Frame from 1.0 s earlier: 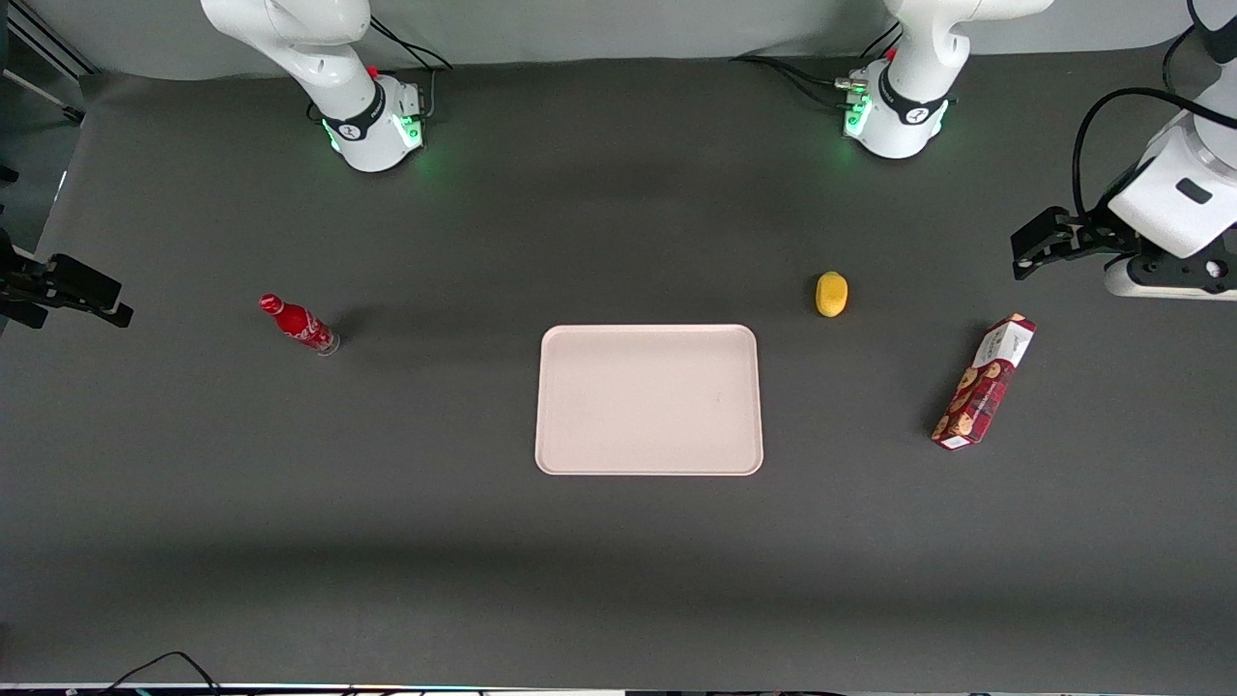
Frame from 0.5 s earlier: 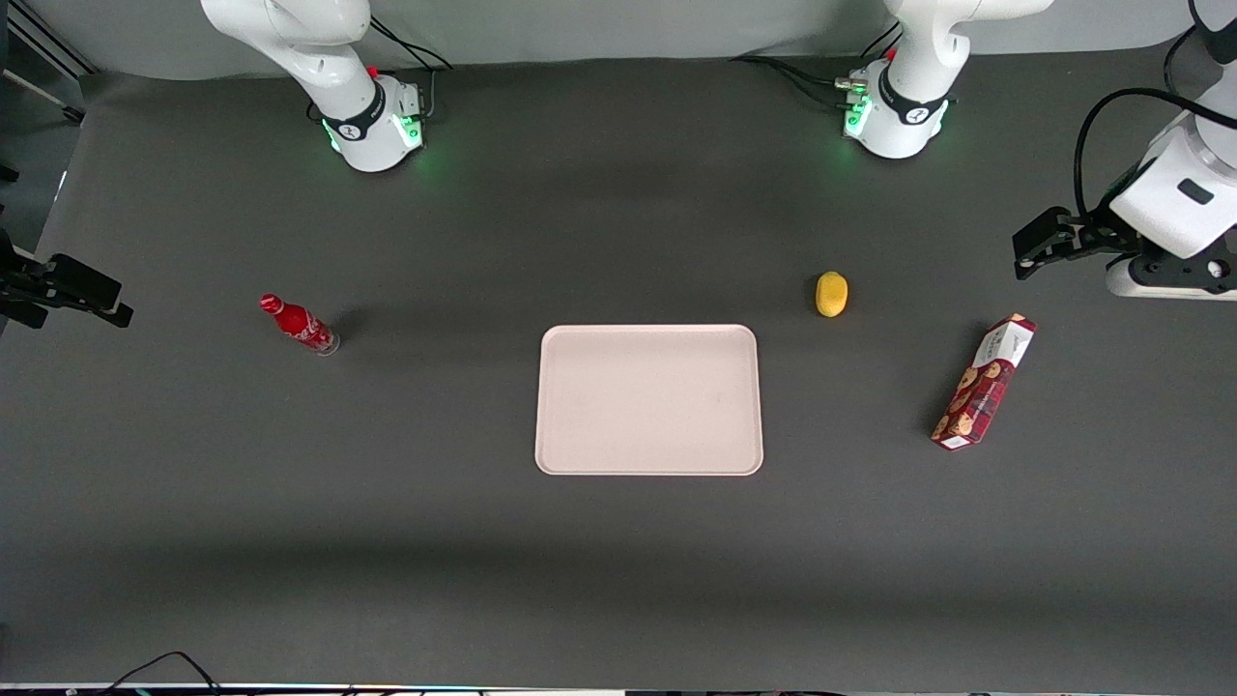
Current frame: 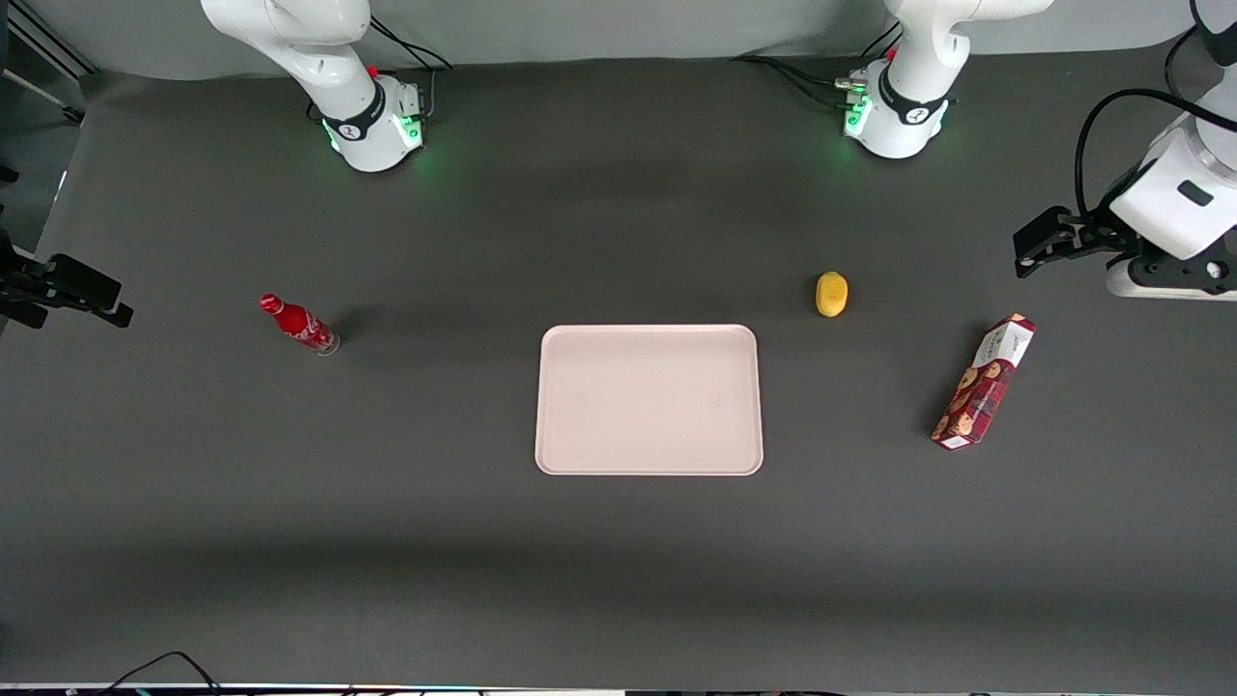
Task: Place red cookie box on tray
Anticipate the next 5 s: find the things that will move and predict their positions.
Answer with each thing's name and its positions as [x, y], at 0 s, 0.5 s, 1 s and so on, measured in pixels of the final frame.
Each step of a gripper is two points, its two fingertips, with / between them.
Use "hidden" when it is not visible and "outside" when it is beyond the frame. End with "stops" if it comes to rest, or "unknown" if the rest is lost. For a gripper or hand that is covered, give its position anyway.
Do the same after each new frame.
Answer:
red cookie box: [984, 381] [984, 381] [984, 381] [984, 381] [984, 381] [984, 381] [984, 381] [984, 382] [991, 386] [1005, 387] [1016, 357]
gripper: [1021, 272]/[1106, 273] [1046, 259]/[1131, 278] [1062, 269]/[1141, 294] [1036, 314]/[1103, 338] [1005, 341]/[1066, 365] [985, 364]/[1041, 388] [975, 371]/[1028, 396] [971, 372]/[1021, 395] [985, 384]/[998, 390] [1010, 393]/[1017, 396] [1115, 319]/[1124, 323]

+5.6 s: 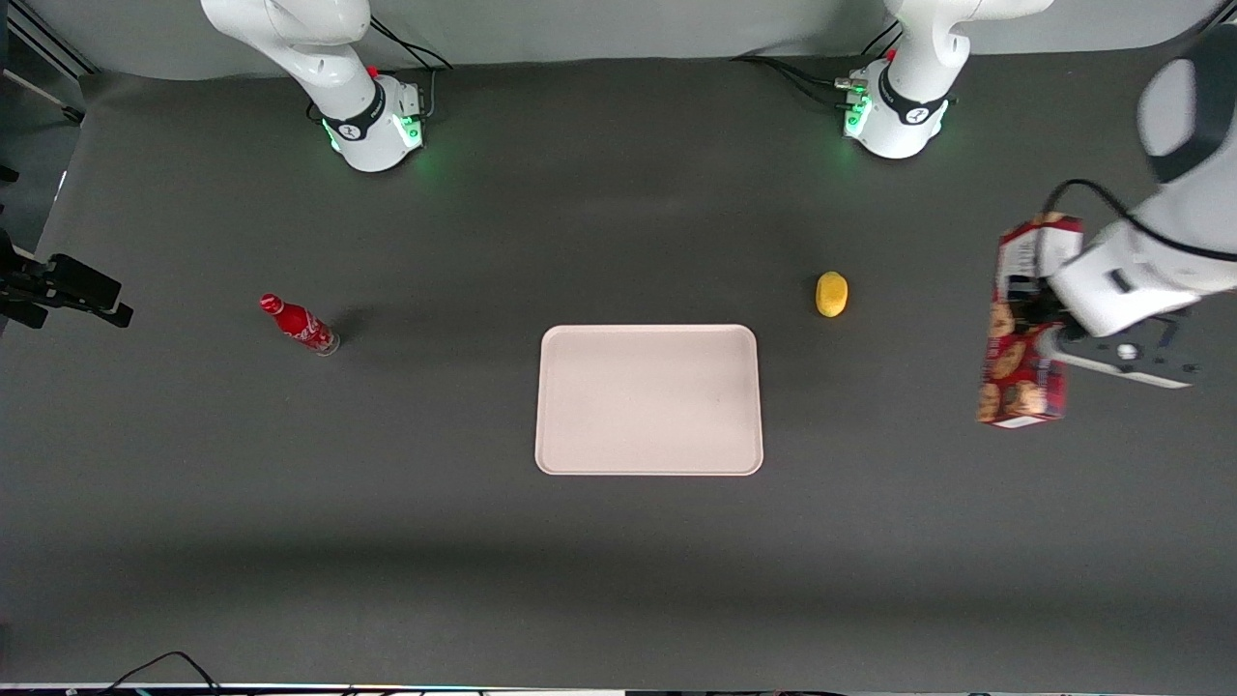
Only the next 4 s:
red cookie box: [1028, 321] [852, 324] [767, 358] [738, 390] [735, 401] stops
gripper: [1019, 326]/[1029, 328] [835, 326]/[843, 326] [754, 360]/[762, 358] [737, 393]/[744, 392] [733, 403]/[740, 403] [715, 406]/[758, 402] [718, 408]/[773, 405] [798, 349]/[866, 356] [978, 300]/[1058, 305]

